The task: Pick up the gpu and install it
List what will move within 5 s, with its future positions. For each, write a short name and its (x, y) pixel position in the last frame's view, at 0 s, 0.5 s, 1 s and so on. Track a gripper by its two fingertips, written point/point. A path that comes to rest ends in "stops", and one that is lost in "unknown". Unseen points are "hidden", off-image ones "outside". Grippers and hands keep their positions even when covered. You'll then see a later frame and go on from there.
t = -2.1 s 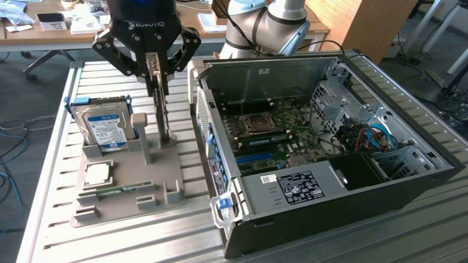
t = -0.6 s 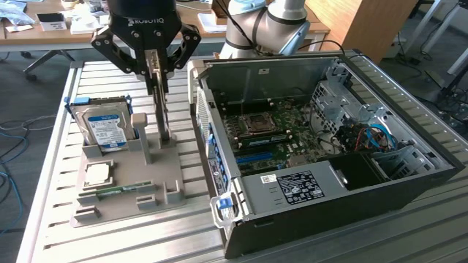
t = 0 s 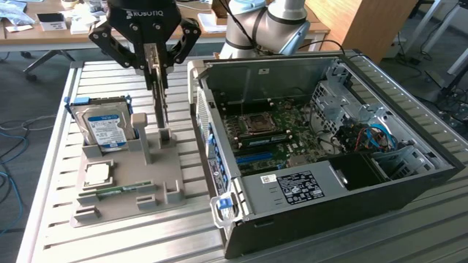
graphics card: (157, 86) (157, 84) (156, 82) (156, 82) (156, 82) (158, 82) (161, 81) (165, 81) (169, 80) (173, 80) (176, 80)
gripper: (163, 87)/(151, 88) (163, 85)/(151, 86) (163, 85)/(151, 86) (163, 84)/(151, 85) (163, 84)/(151, 85) (164, 84)/(152, 85) (167, 83)/(155, 84) (170, 83)/(159, 84) (174, 83)/(163, 84) (178, 82)/(166, 83) (180, 82)/(169, 83)

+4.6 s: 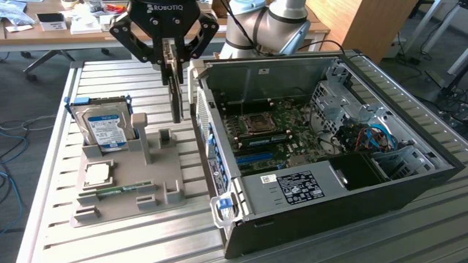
graphics card: (173, 80) (176, 80) (179, 79) (182, 79) (186, 79) (192, 78) (197, 78) (202, 77) (208, 77) (213, 77) (219, 77)
gripper: (178, 82)/(167, 83) (181, 82)/(170, 83) (184, 82)/(172, 83) (186, 81)/(175, 82) (190, 81)/(179, 82) (194, 81)/(184, 81) (199, 80)/(189, 81) (204, 79)/(194, 80) (210, 79)/(199, 80) (215, 78)/(205, 79) (220, 78)/(210, 79)

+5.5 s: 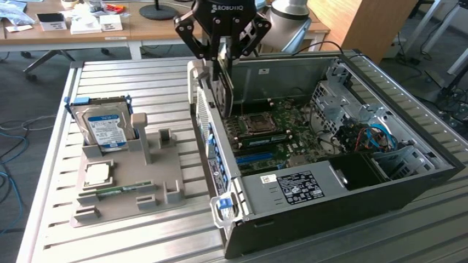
graphics card: (224, 76) (228, 76) (233, 76) (237, 75) (241, 75) (245, 75) (249, 75) (253, 75) (256, 74) (259, 74) (262, 74)
gripper: (225, 77)/(215, 78) (230, 77)/(220, 78) (234, 76)/(224, 77) (238, 76)/(228, 77) (242, 76)/(233, 76) (246, 75)/(237, 76) (250, 75)/(240, 76) (254, 75)/(244, 75) (258, 74)/(248, 75) (261, 74)/(252, 75) (265, 73)/(255, 74)

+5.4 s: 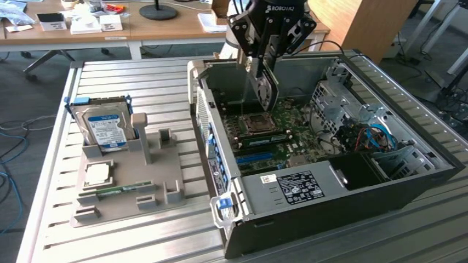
graphics card: (264, 74) (265, 74) (265, 74) (267, 73) (271, 73) (274, 73) (276, 73) (276, 73) (277, 73) (280, 73) (283, 73)
gripper: (266, 73)/(256, 74) (266, 73)/(256, 74) (266, 73)/(257, 74) (269, 73)/(260, 74) (273, 73)/(264, 73) (277, 72)/(268, 73) (278, 72)/(269, 73) (278, 72)/(269, 73) (280, 72)/(271, 73) (283, 72)/(274, 72) (286, 71)/(277, 72)

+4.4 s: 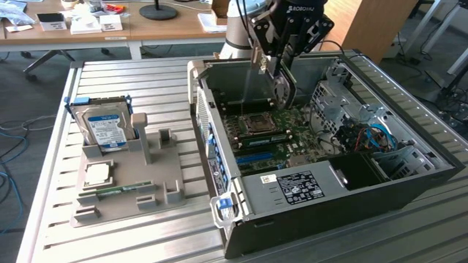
graphics card: (279, 73) (283, 73) (285, 72) (288, 72) (290, 72) (292, 72) (292, 72) (294, 72) (296, 72) (300, 72) (303, 72)
gripper: (282, 72)/(273, 73) (286, 71)/(277, 72) (289, 71)/(280, 72) (292, 71)/(283, 72) (294, 71)/(286, 71) (295, 70)/(287, 71) (295, 70)/(287, 71) (297, 70)/(288, 71) (300, 70)/(292, 71) (304, 70)/(296, 70) (308, 69)/(300, 70)

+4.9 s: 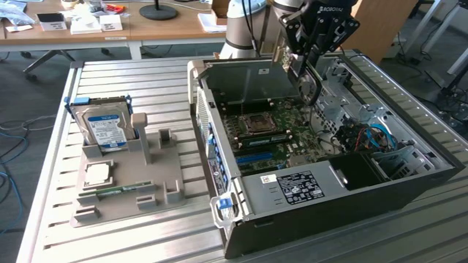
graphics card: (303, 72) (306, 71) (309, 71) (312, 71) (315, 71) (316, 71) (317, 70) (318, 70) (320, 70) (324, 70) (328, 69)
gripper: (308, 69)/(299, 70) (311, 69)/(303, 70) (314, 69)/(306, 69) (317, 68)/(309, 69) (320, 68)/(312, 69) (321, 68)/(313, 69) (321, 68)/(313, 69) (322, 68)/(314, 69) (325, 68)/(317, 68) (329, 67)/(321, 68) (333, 67)/(325, 67)

